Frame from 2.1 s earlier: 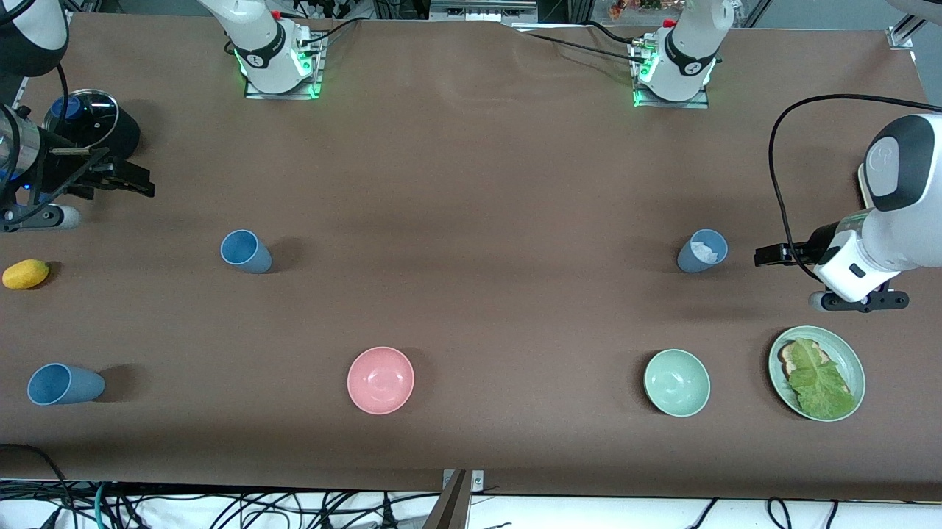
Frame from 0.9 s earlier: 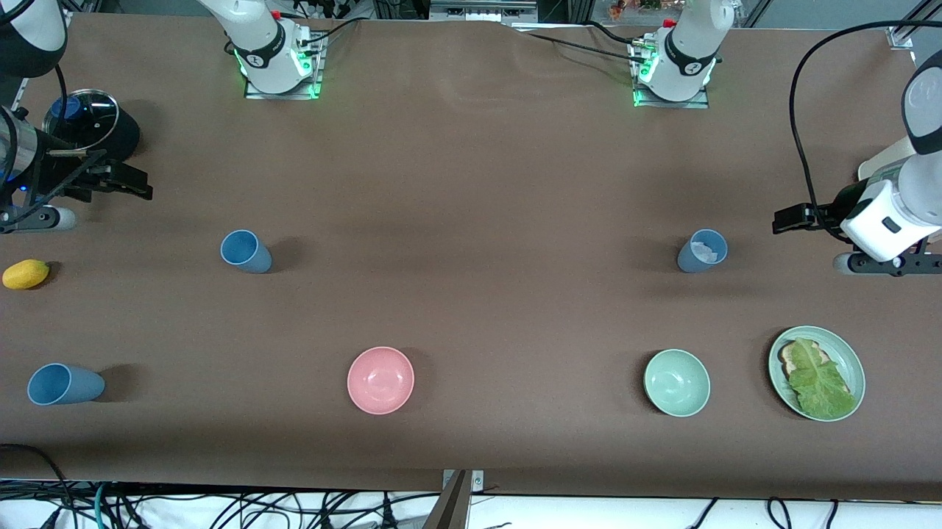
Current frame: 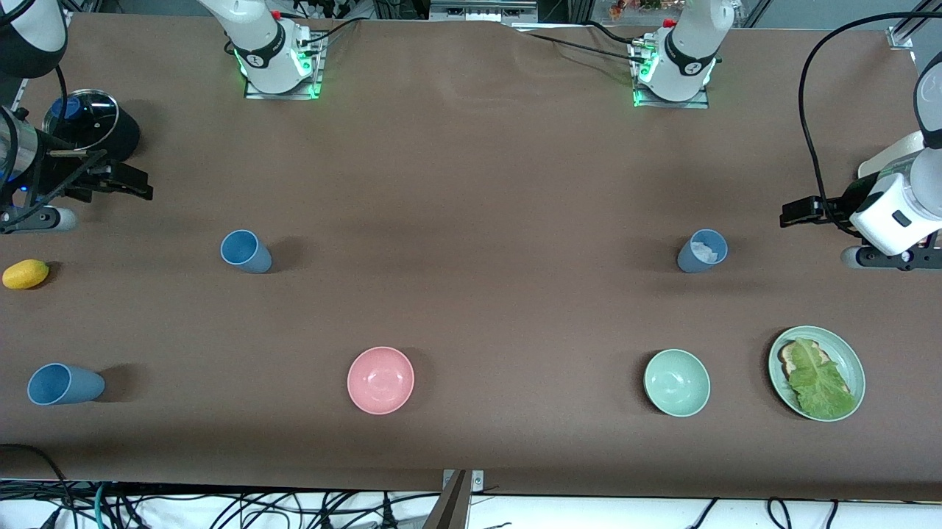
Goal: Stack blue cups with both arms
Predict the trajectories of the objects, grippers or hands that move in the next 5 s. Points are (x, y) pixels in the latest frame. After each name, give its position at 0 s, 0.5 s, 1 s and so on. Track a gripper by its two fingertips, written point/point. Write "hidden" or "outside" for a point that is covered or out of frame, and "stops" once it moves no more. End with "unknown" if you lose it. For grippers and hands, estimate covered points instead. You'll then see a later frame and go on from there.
blue cup with pale interior: (702, 251) (702, 251) (702, 251) (702, 251) (702, 251) (702, 251) (702, 251) (702, 251) (702, 250) (694, 248) (639, 248)
robot's left gripper: (784, 220)/(837, 222) (783, 220)/(836, 222) (783, 220)/(836, 222) (783, 221)/(836, 222) (784, 222)/(836, 223) (754, 252)/(801, 253) (734, 248)/(776, 251) (721, 241)/(761, 244) (715, 241)/(744, 243) (713, 250)/(714, 250) (660, 246)/(660, 246)
robot's right gripper: (92, 197)/(148, 195) (92, 197)/(148, 195) (92, 197)/(148, 195) (92, 197)/(148, 195) (114, 218)/(166, 216) (127, 231)/(175, 229) (160, 245)/(203, 243) (192, 248)/(231, 246) (199, 246)/(236, 244) (217, 245)/(230, 245) (220, 248)/(222, 248)

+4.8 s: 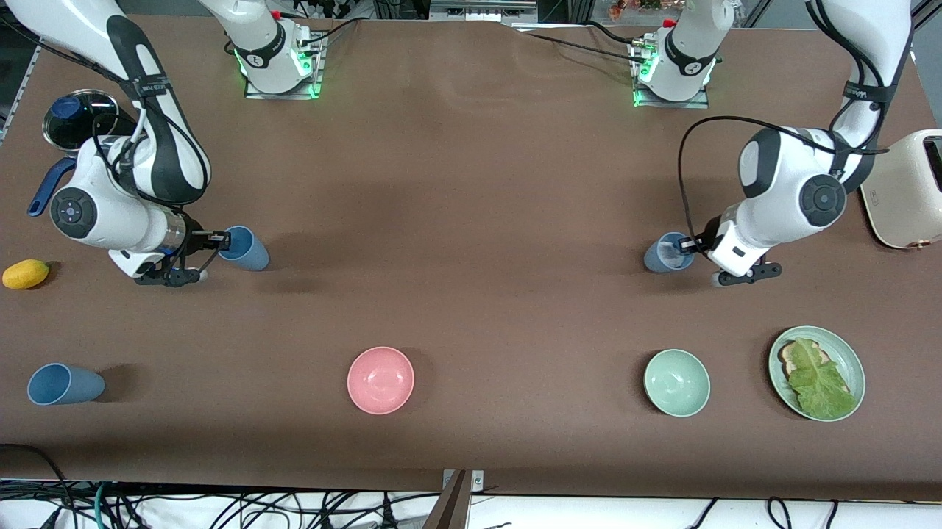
blue cup: (244, 248) (229, 255) (197, 257) (224, 248) (318, 239) (422, 234) (478, 228) (516, 226) (513, 231) stops
blue cup with pale interior: (670, 253) (582, 240) (509, 242) stops
robot's left gripper: (685, 249)/(685, 249) (591, 229)/(591, 229) (524, 236)/(524, 236) (521, 243)/(529, 241) (543, 253)/(578, 239) (638, 271)/(679, 259) (736, 275)/(778, 268) (755, 250)/(804, 245) (772, 210)/(828, 206) (767, 209)/(823, 205) (766, 204)/(821, 200)
robot's right gripper: (222, 246)/(224, 246) (206, 253)/(208, 253) (167, 254)/(169, 254) (196, 250)/(199, 250) (290, 233)/(293, 233) (419, 218)/(421, 219) (497, 199)/(499, 200) (501, 208)/(503, 209) (484, 209)/(503, 221) (362, 223)/(408, 239) (225, 232)/(279, 239)

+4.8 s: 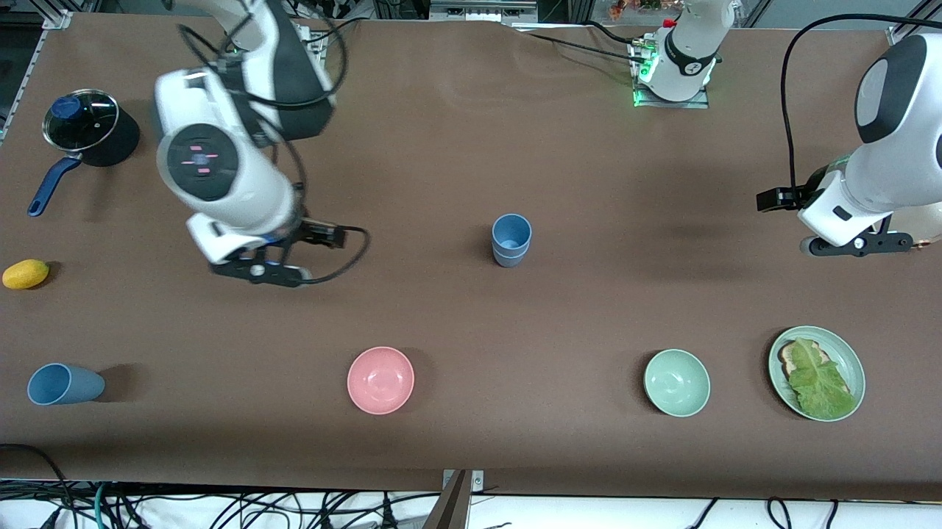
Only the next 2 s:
robot's left gripper: (766, 205)/(821, 201) (777, 198)/(832, 193) (797, 196)/(854, 191) (812, 186)/(871, 188) (813, 190)/(872, 193)
robot's right gripper: (276, 233)/(327, 243) (147, 225)/(202, 228) (139, 227)/(192, 229) (113, 192)/(166, 195) (110, 177)/(165, 179)

